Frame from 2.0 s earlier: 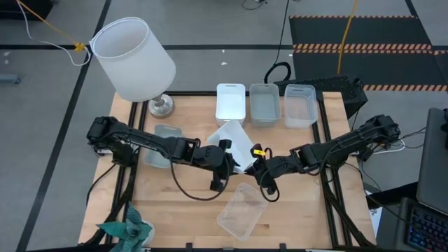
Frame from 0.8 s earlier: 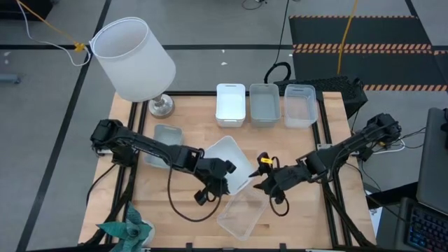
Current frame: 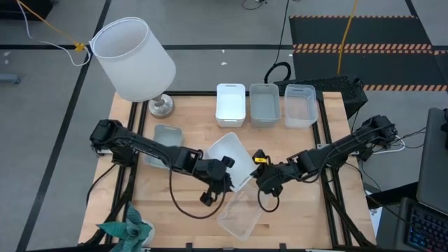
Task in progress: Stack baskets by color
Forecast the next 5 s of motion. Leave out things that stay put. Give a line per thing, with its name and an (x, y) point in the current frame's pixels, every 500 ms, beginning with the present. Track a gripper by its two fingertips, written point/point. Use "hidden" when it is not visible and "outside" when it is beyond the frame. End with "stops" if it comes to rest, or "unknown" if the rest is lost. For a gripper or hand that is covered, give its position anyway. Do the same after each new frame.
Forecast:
white basket: (232, 162) (234, 148) (237, 138) (237, 142) (236, 144) (236, 142) (237, 139) (238, 136) (238, 136) (237, 132) (238, 122)
robot's left gripper: (234, 186)/(233, 189) (236, 172)/(233, 187) (230, 158)/(232, 175) (228, 162)/(229, 179) (232, 158)/(231, 172) (234, 162)/(232, 169) (234, 153)/(233, 168) (234, 155)/(233, 163) (233, 157)/(232, 159) (231, 156)/(231, 156) (226, 144)/(226, 144)
robot's right gripper: (250, 175)/(250, 174) (250, 170)/(250, 170) (246, 161)/(246, 161) (247, 168)/(247, 168) (247, 169)/(247, 168) (248, 167)/(248, 166) (247, 162)/(247, 161) (247, 160)/(247, 160) (246, 160)/(246, 160) (246, 159)/(246, 155) (257, 166)/(258, 155)

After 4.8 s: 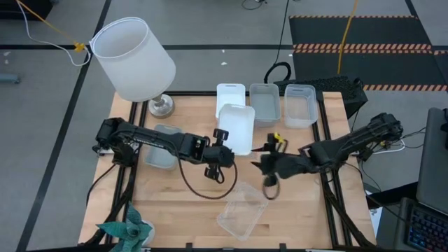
white basket: (236, 130) (242, 112) (237, 91) (238, 87) (233, 90) (232, 95) (231, 95) (231, 96) (230, 99) stops
robot's left gripper: (228, 152)/(228, 152) (230, 134)/(230, 134) (228, 113)/(228, 113) (229, 107)/(229, 107) (226, 109)/(226, 109) (225, 112)/(225, 112) (226, 112)/(226, 112) (224, 112)/(224, 112) (224, 112)/(224, 113) (223, 104)/(224, 113) (223, 118)/(223, 125)
robot's right gripper: (251, 161)/(251, 151) (265, 172)/(265, 160) (271, 169)/(270, 157) (277, 157)/(279, 146) stops

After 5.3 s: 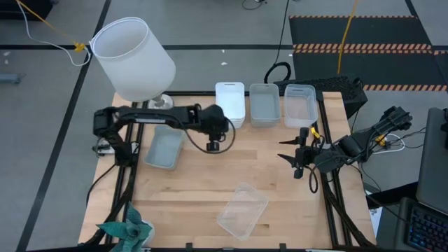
grey basket: (165, 146) (165, 146) (165, 146) (165, 146) (165, 146) (165, 146) (165, 147) (175, 144) (203, 129) (225, 122) (236, 126)
robot's left gripper: (224, 131)/(224, 135) (225, 128)/(225, 129) (225, 128)/(225, 129) (206, 144)/(206, 145) (179, 159)/(179, 168) (167, 168)/(167, 178) (166, 161)/(166, 170) (177, 167)/(177, 168) (201, 154)/(201, 155) (223, 146)/(223, 146) (230, 154)/(230, 154)
robot's right gripper: (278, 153)/(279, 143) (278, 153)/(279, 143) (278, 153)/(279, 143) (278, 153)/(279, 143) (277, 154)/(279, 143) (277, 154)/(279, 143) (276, 154)/(278, 143) (274, 154)/(276, 143) (255, 162)/(258, 150) (234, 171)/(236, 161) (233, 163)/(234, 154)

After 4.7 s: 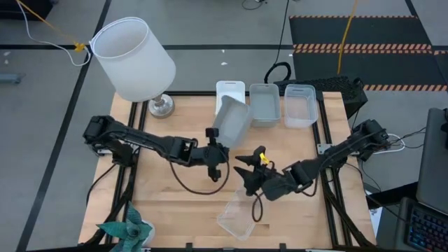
grey basket: (232, 122) (239, 129) (241, 135) (244, 139) (246, 144) (249, 148) (247, 154) (245, 161) (243, 163) (242, 160) (242, 167)
robot's left gripper: (229, 149)/(229, 149) (233, 156)/(233, 157) (231, 162)/(231, 162) (234, 166)/(233, 167) (235, 169)/(235, 170) (239, 176)/(237, 180) (229, 171)/(225, 185) (228, 172)/(225, 180) (224, 178)/(223, 179) (224, 173)/(224, 174) (227, 170)/(227, 170)
robot's right gripper: (234, 166)/(236, 157) (231, 165)/(231, 157) (237, 167)/(237, 158) (240, 165)/(239, 158) (242, 166)/(242, 164) (244, 169)/(244, 169) (250, 183)/(250, 183) (252, 183)/(252, 183) (250, 184)/(250, 184) (249, 178)/(247, 176) (249, 180)/(247, 171)

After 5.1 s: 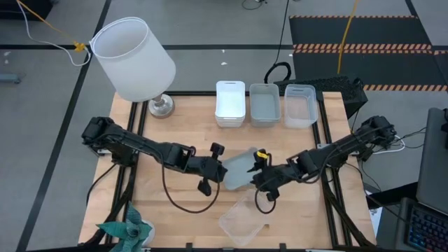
grey basket: (242, 168) (240, 168) (241, 167) (242, 157) (246, 131) (242, 127) (242, 128) (244, 129) (247, 128) (253, 124) (265, 94)
robot's left gripper: (227, 170)/(227, 170) (217, 167)/(214, 173) (219, 166)/(216, 171) (222, 169)/(222, 169) (234, 154)/(234, 155) (231, 149)/(231, 149) (231, 152)/(231, 152) (232, 154)/(232, 155) (235, 154)/(235, 157) (231, 160)/(230, 171) (214, 185)/(213, 196)
robot's right gripper: (250, 181)/(247, 172) (251, 183)/(249, 174) (250, 182)/(248, 174) (246, 181)/(245, 173) (246, 168)/(247, 159) (247, 158)/(248, 151) (248, 152)/(248, 149) (248, 153)/(248, 150) (248, 151)/(248, 151) (261, 145)/(261, 145) (274, 122)/(274, 122)

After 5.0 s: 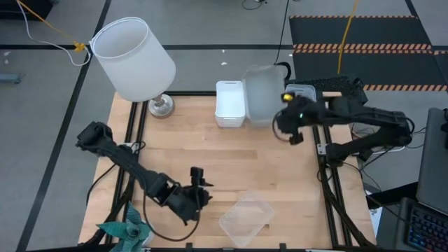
grey basket: (265, 94) (264, 85) (264, 89) (265, 93) (266, 93) (266, 95) (266, 96) (266, 96) (266, 97) stops
robot's right gripper: (274, 122)/(274, 122) (274, 109)/(274, 108) (275, 110)/(275, 110) (275, 114)/(275, 114) (274, 112)/(274, 112) (274, 113)/(274, 113) (275, 114)/(274, 114) (275, 113)/(275, 113) (275, 114)/(275, 114) (275, 114)/(275, 113) (274, 114)/(274, 110)

